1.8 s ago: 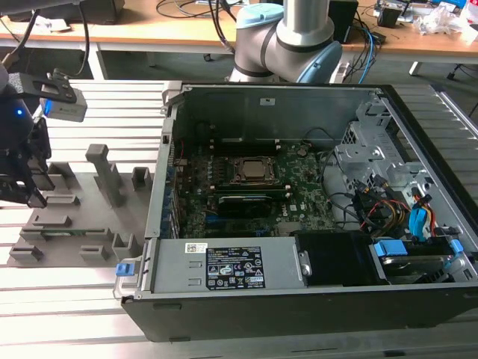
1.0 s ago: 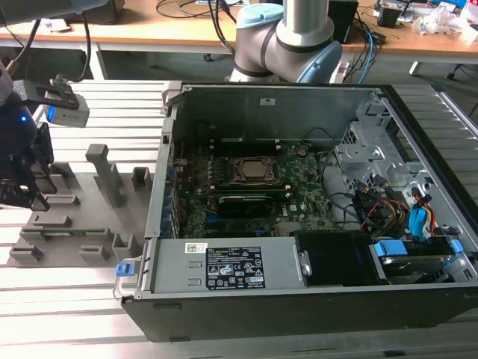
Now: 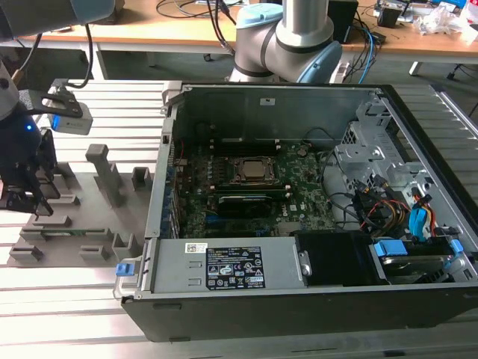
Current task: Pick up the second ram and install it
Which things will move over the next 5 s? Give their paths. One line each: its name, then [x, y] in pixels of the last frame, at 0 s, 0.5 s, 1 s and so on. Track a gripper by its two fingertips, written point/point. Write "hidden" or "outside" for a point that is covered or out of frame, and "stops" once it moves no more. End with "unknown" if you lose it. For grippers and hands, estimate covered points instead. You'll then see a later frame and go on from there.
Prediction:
black robot gripper: [44, 215]/[49, 209] [45, 217]/[50, 211] [47, 219]/[52, 213] [49, 222]/[54, 216] [51, 224]/[56, 218] [54, 227]/[58, 221] [56, 230]/[61, 224] [58, 232]/[62, 226] [59, 234]/[63, 228] [61, 237]/[66, 231] [63, 239]/[68, 233]

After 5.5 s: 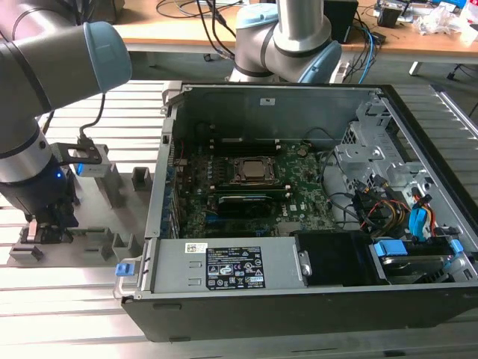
green RAM stick: [64, 234] [64, 234] [64, 234] [64, 234] [64, 234] [64, 234] [63, 233] [63, 232] [61, 230] [59, 228] [57, 225]
black robot gripper: [65, 242]/[69, 236] [66, 240]/[69, 235] [66, 239]/[69, 235] [67, 238]/[68, 235] [67, 237]/[68, 235] [67, 237]/[68, 234] [66, 236]/[67, 234] [66, 235]/[67, 233] [64, 233]/[65, 231] [63, 231]/[64, 229] [61, 229]/[62, 227]

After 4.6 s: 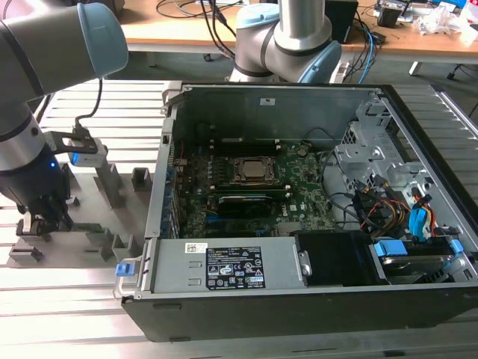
green RAM stick: [59, 227] [57, 225] [55, 223] [53, 220] [50, 217] [47, 213] [44, 208] [41, 204] [38, 200] [34, 195] [31, 191]
black robot gripper: [63, 230]/[63, 228] [60, 229]/[61, 226] [59, 226]/[59, 224] [57, 224]/[57, 221] [55, 221]/[55, 218] [51, 216]/[52, 214] [48, 212]/[49, 210] [45, 208]/[46, 206] [42, 204]/[44, 202] [39, 199]/[40, 197] [36, 195]/[37, 192]

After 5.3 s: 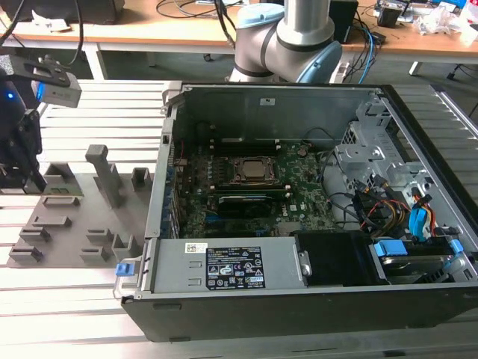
green RAM stick: [29, 188] [25, 183] [20, 177] [16, 172] [11, 166] [4, 157] [0, 151] [0, 145] [0, 138] [0, 132] [2, 130]
black robot gripper: [34, 192]/[35, 190] [29, 186]/[31, 184] [25, 181]/[26, 178] [21, 176]/[22, 173] [16, 169]/[18, 167] [10, 160]/[11, 158] [4, 155]/[6, 153] [1, 149]/[2, 147] [0, 143]/[0, 141] [0, 137]/[0, 135] [3, 134]/[4, 132]

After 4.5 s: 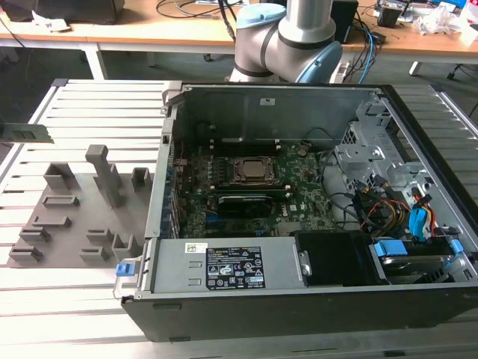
green RAM stick: [0, 132] [2, 130] [3, 127] [5, 124] [13, 123] [47, 122] [67, 122] [86, 122] [105, 123] [126, 123] [143, 121]
black robot gripper: [0, 137]/[0, 135] [3, 134]/[4, 132] [6, 131]/[7, 128] [9, 128]/[11, 125] [18, 126]/[20, 123] [53, 126]/[54, 123] [73, 126]/[74, 123] [92, 126]/[93, 123] [111, 126]/[113, 123] [131, 126]/[133, 123] [148, 124]/[150, 121]

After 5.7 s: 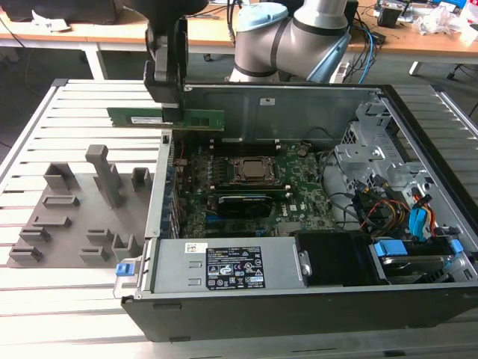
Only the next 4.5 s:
green RAM stick: [167, 119] [196, 110] [223, 103] [240, 103] [257, 103] [271, 104] [287, 105] [306, 106] [317, 107] [323, 108]
black robot gripper: [172, 122]/[173, 119] [202, 113]/[202, 110] [230, 106]/[230, 103] [247, 106]/[247, 103] [264, 106]/[264, 103] [279, 107]/[279, 104] [295, 108]/[295, 105] [314, 109]/[313, 106] [326, 110]/[325, 107] [332, 111]/[331, 108]

